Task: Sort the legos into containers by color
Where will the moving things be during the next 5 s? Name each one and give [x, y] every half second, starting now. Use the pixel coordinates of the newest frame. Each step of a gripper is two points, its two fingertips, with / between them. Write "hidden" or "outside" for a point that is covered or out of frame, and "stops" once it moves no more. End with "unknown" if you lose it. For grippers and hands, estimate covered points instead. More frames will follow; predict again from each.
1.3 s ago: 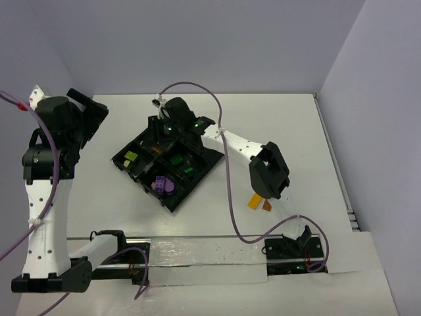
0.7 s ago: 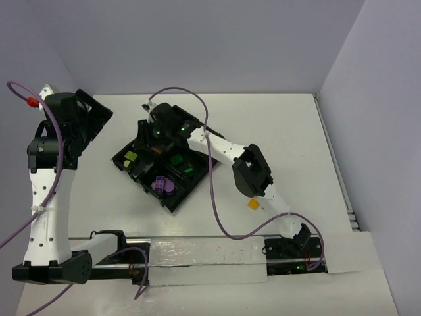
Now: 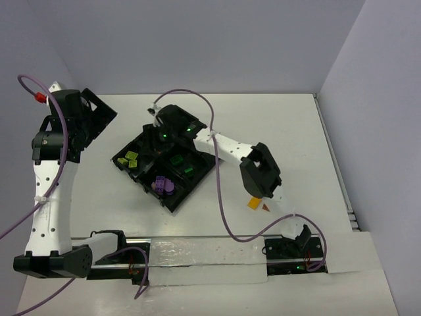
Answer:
yellow lego brick: [255, 201] [255, 201] [255, 201] [251, 197] [228, 165] [204, 134] [185, 113] [177, 120] [170, 120] stops
robot's left gripper: [95, 130]/[113, 111] [125, 127]/[147, 115] [128, 126]/[149, 115] [127, 126]/[149, 115] [125, 121]/[147, 111] [124, 131]/[147, 121] [110, 146]/[132, 134] [107, 146]/[129, 134] [107, 145]/[129, 133] stops
robot's right gripper: [141, 152]/[151, 150] [228, 153]/[242, 156] [246, 190]/[261, 196] [245, 194]/[260, 200] [243, 193]/[250, 194] [215, 132]/[222, 133] [179, 113]/[186, 114] [166, 113]/[181, 114] [227, 141]/[242, 145] [260, 202]/[274, 213] [259, 205]/[272, 213]

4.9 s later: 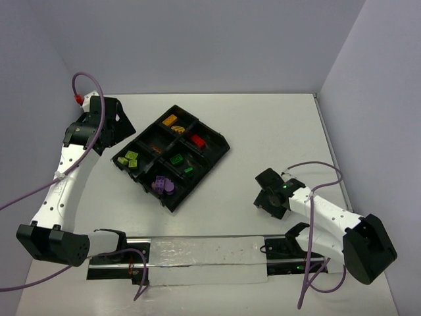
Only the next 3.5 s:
brown lego plate: hidden [267, 203] hidden hidden [155, 128] [162, 145] [159, 143] [159, 143]
robot's left gripper: [106, 144]/[128, 131] [106, 143]/[128, 131] [106, 143]/[128, 131] [104, 141]/[127, 129] [103, 138]/[125, 125] [98, 137]/[120, 123] stops
robot's right gripper: [259, 206]/[272, 214] [255, 200]/[269, 207] [255, 195]/[262, 197] [210, 154]/[218, 154] [161, 137]/[167, 135] [151, 141]/[164, 137] [180, 132]/[197, 131] [254, 143]/[270, 154]

